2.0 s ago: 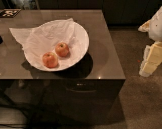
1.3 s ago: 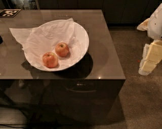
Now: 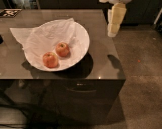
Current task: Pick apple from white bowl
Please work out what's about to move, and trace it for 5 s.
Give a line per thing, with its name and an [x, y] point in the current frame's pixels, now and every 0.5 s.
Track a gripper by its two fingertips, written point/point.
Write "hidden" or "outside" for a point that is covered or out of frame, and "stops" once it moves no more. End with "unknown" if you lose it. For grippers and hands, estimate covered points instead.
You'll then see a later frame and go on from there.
robot gripper: [111, 36]/[100, 1] [109, 33]/[98, 0] [103, 31]/[94, 0] [96, 27]/[89, 0] [89, 26]/[82, 0] [83, 27]/[75, 0] [79, 29]/[72, 1] [72, 34]/[63, 8] [68, 35]/[60, 10] [64, 39]/[58, 15] [61, 43]/[58, 19]

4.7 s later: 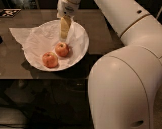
robot gripper: [63, 40]/[58, 16] [60, 44]/[58, 21] [58, 49]/[58, 26] [56, 54]/[58, 30] [56, 56]/[58, 33] [57, 58]/[59, 34] [57, 59]/[60, 36] [58, 60]/[60, 36] [58, 62]/[60, 39] [57, 65]/[61, 41] [57, 64]/[60, 44]

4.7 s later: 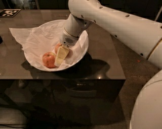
red apple: [62, 50] [60, 52] [58, 53] [57, 54] [56, 51] [56, 48] [56, 44] [55, 39] [54, 34] [53, 29] [52, 24]
red apple: [50, 60] [49, 61] [47, 62] stops
white paper-lined bowl: [56, 45] [55, 46] [53, 47] stops
robot gripper: [57, 65]/[61, 42] [57, 64]/[60, 45] [57, 62]/[59, 48] [57, 60]/[58, 49] [56, 57]/[58, 46] [56, 54]/[57, 43] [55, 50]/[57, 39] [54, 45]/[56, 34] [53, 40]/[55, 29] [52, 35]/[54, 24] [51, 31]/[53, 20]

